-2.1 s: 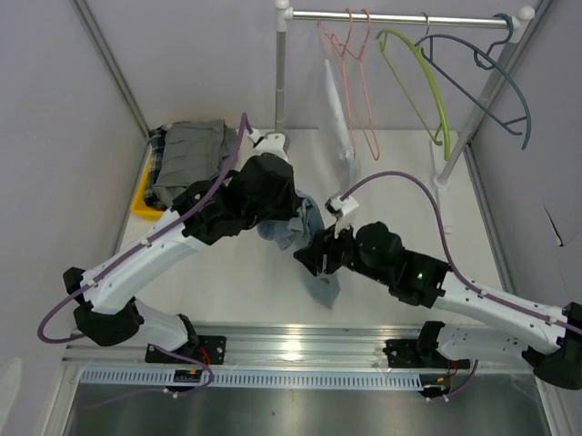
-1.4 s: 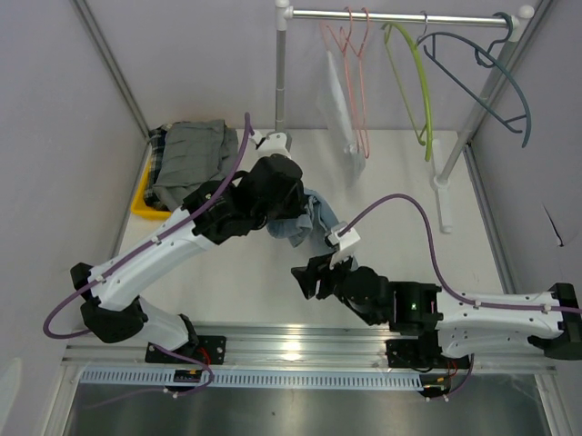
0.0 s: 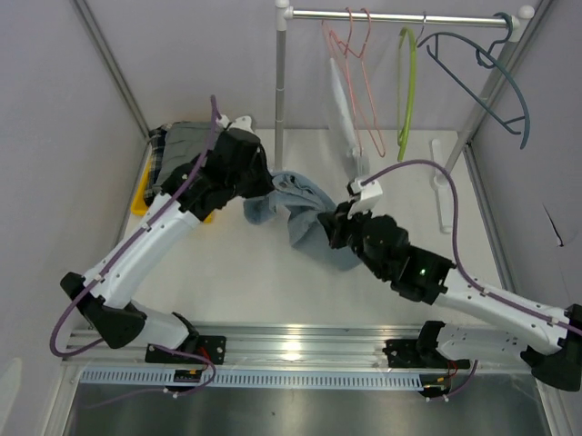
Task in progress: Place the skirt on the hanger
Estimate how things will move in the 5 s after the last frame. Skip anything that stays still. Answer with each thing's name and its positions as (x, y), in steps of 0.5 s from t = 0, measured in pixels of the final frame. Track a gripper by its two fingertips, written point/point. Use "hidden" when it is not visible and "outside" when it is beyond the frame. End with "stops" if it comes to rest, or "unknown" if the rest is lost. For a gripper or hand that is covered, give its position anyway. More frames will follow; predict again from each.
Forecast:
blue denim skirt: (302, 218) (293, 218) (294, 231) (293, 233) (294, 233) (296, 232) (309, 227) (308, 256) (297, 248) (292, 254) (291, 260)
dark teal plastic hanger: (485, 77) (485, 77) (485, 80) (481, 80) (482, 81) (479, 82) stops
robot's left gripper: (273, 182)/(273, 182) (277, 175)/(277, 175) (258, 262)/(277, 260) (253, 295)/(274, 293) (265, 296)/(283, 292) (275, 286)/(275, 286) (253, 213)/(253, 213) (238, 203)/(238, 203) (257, 199)/(257, 199) (249, 224)/(249, 224) (235, 250)/(250, 245)
robot's right gripper: (321, 214)/(321, 214) (343, 186)/(343, 186) (353, 259)/(353, 259) (361, 256)/(361, 256) (363, 260)/(363, 260) (363, 259)/(363, 259) (380, 216)/(380, 216) (382, 189)/(382, 189) (363, 203)/(363, 203) (352, 242)/(352, 242) (352, 259)/(366, 258)

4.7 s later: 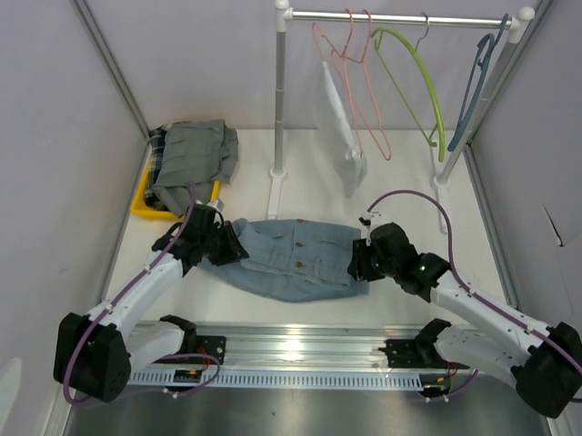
pink wire hanger: (362, 93) (358, 89) (358, 91) (357, 90) (358, 91) (358, 91) (361, 91) (370, 87) (380, 86) (395, 116) (383, 196)
robot's left gripper: (241, 257)/(247, 255) (234, 239)/(249, 235) (234, 232)/(249, 229) (234, 227)/(249, 225) (235, 228)/(250, 226) (234, 228)/(250, 226) (234, 229)/(250, 228) (234, 231)/(250, 229) (234, 233)/(250, 231) (237, 234)/(253, 232) (236, 227)/(252, 226)
robot's right gripper: (349, 269)/(360, 267) (355, 223)/(367, 222) (372, 74)/(387, 75) (363, 70)/(378, 71) (381, 73)/(397, 76) (364, 62)/(382, 64) (351, 59)/(362, 59) (352, 57)/(352, 57) (381, 45)/(381, 45) (397, 85)/(397, 85) (390, 175)/(390, 175)

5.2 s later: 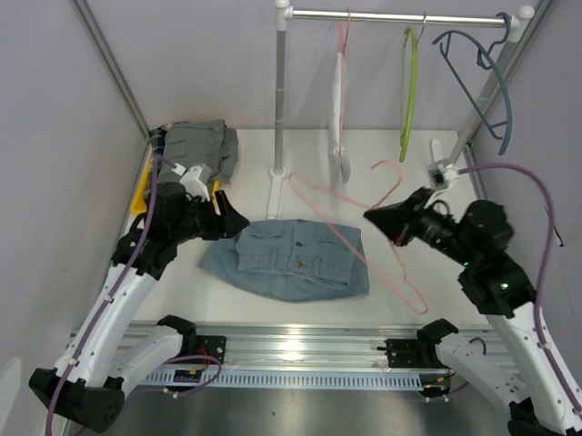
pink wire hanger: (362, 234) (296, 281) (285, 278) (281, 272) (281, 271) (285, 269) (292, 264) (300, 258) (307, 257) stops
robot's left gripper: (231, 222)/(248, 221) (222, 229)/(239, 227) (239, 259)/(253, 258) (234, 266)/(248, 264) (234, 265)/(249, 261) (248, 261)/(249, 261) (253, 248)/(253, 248) (234, 252)/(234, 252) (229, 265)/(229, 265) (245, 255)/(262, 254) (301, 273)/(318, 283)
robot's right gripper: (364, 211)/(364, 211) (290, 266)/(290, 266) (278, 263)/(278, 263) (277, 254)/(277, 254) (277, 256)/(277, 256) (283, 254)/(283, 254) (291, 249)/(291, 249) (299, 238)/(299, 238) (309, 243)/(309, 243) stops

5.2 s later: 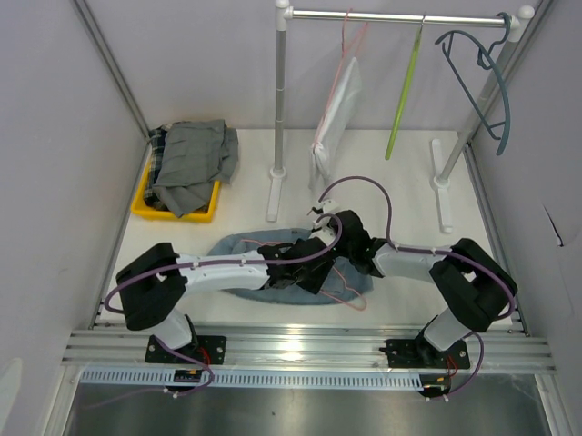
blue denim skirt: (293, 266) (291, 270) (291, 272) (290, 272) (290, 274) (292, 276) (295, 278) (303, 276) (314, 270) (330, 263) (357, 242)
pink wire hanger: (308, 262) (308, 265) (308, 266) (308, 265) (307, 264) (310, 258) (313, 252) (318, 242) (328, 238) (344, 238) (380, 222)
robot's left gripper: (304, 272)/(321, 283) (317, 287)/(332, 302) (328, 283)/(342, 298) (326, 287)/(326, 287) (320, 273)/(320, 273) (319, 272)/(319, 272) (319, 305)/(319, 305) (317, 305)/(322, 312) (288, 254)/(303, 262) (250, 220)/(268, 220) (264, 187)/(283, 188)
robot's right gripper: (313, 248)/(313, 248) (313, 251)/(313, 251) (312, 253)/(312, 253) (312, 253)/(312, 253) (307, 251)/(307, 251) (305, 247)/(305, 247) (318, 234)/(318, 234) (316, 227)/(316, 227) (325, 226)/(325, 226) (334, 229)/(334, 229) (378, 201)/(378, 201)

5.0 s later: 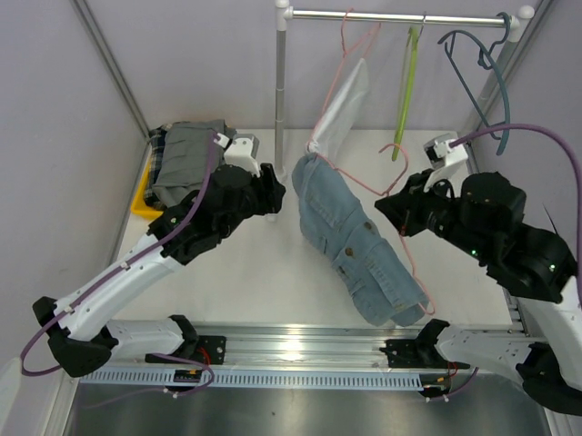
blue denim skirt: (356, 242) (382, 243) (386, 240) (390, 223) (393, 200) (393, 173) (379, 114) (342, 118) (316, 115) (298, 114) (304, 130)
pink wire hanger: (379, 223) (406, 216) (412, 207) (413, 189) (410, 167) (406, 139) (396, 87) (353, 87) (319, 87) (298, 86) (301, 88)
pink hanger with white garment: (338, 109) (341, 106) (335, 109) (336, 110) (336, 111) (336, 110) (333, 95) (315, 107) (294, 108) (281, 107) (280, 109)
green plastic hanger: (406, 88) (408, 88) (408, 88) (407, 81) (406, 73) (406, 68) (415, 83) (407, 81) (403, 75) (400, 81) (407, 86)
dark teal plastic hanger: (481, 80) (481, 80) (481, 80) (481, 80) (481, 80) (481, 80) (481, 80) (480, 80) (472, 83) (466, 84) (462, 80)
robot's left gripper: (264, 187)/(283, 188) (266, 191)/(285, 193) (265, 194)/(283, 196) (266, 197)/(284, 200) (267, 201)/(285, 203) (267, 201)/(285, 204) (265, 202)/(283, 204) (258, 203)/(276, 206) (252, 201)/(269, 204) stops
robot's right gripper: (378, 201)/(378, 201) (403, 188)/(403, 188) (411, 176)/(411, 176) (434, 172)/(434, 172) (440, 156)/(440, 156) (401, 115)/(401, 115) (396, 56)/(396, 56) (348, 62)/(348, 62) (309, 61)/(309, 61) (292, 61)/(292, 61) (291, 81)/(317, 76)

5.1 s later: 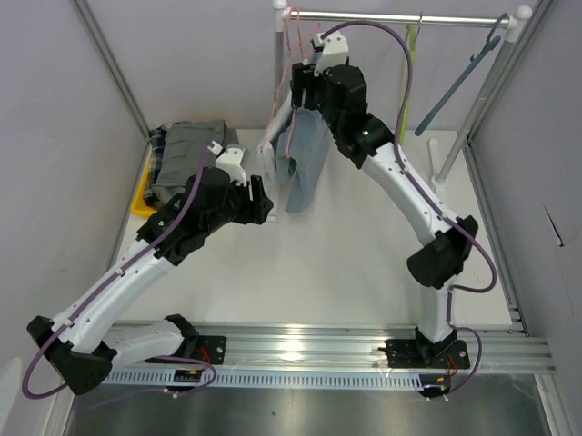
blue denim skirt: (305, 132) (299, 124) (304, 125) (302, 124) (303, 124) (303, 124) (301, 124) (307, 126) (310, 123) (308, 117) (311, 128)
pink wire hanger: (302, 88) (297, 77) (301, 79) (300, 79) (300, 79) (300, 79) (300, 79) (304, 83) (307, 83) (307, 79) (306, 85)
pink hanger with white garment: (280, 109) (286, 98) (289, 100) (288, 100) (288, 100) (288, 100) (288, 100) (290, 108) (293, 113) (294, 111) (292, 115)
dark teal plastic hanger: (462, 80) (471, 81) (475, 82) (469, 83) (469, 83) (479, 84) (479, 84) (480, 84) (477, 83) stops
grey pleated skirt: (195, 164) (195, 164) (195, 164) (195, 165) (195, 165) (195, 166) (200, 166) (201, 215) (203, 264) (209, 270) (209, 271)
robot's left gripper: (250, 200)/(271, 203) (221, 174)/(246, 171) (169, 168)/(191, 154) (191, 171)/(210, 161) (208, 169)/(225, 162) (214, 168)/(214, 168) (198, 130)/(198, 130) (167, 133)/(167, 133) (215, 211)/(215, 211) (225, 213)/(225, 213) (226, 214)/(226, 214)
robot's right gripper: (293, 82)/(320, 77) (351, 101)/(383, 102) (342, 140)/(368, 139) (331, 161)/(356, 155) (332, 162)/(357, 156) (332, 167)/(356, 161) (331, 167)/(355, 162) (328, 167)/(352, 161) (278, 278)/(296, 267) (247, 322)/(268, 309) (253, 317)/(256, 315)

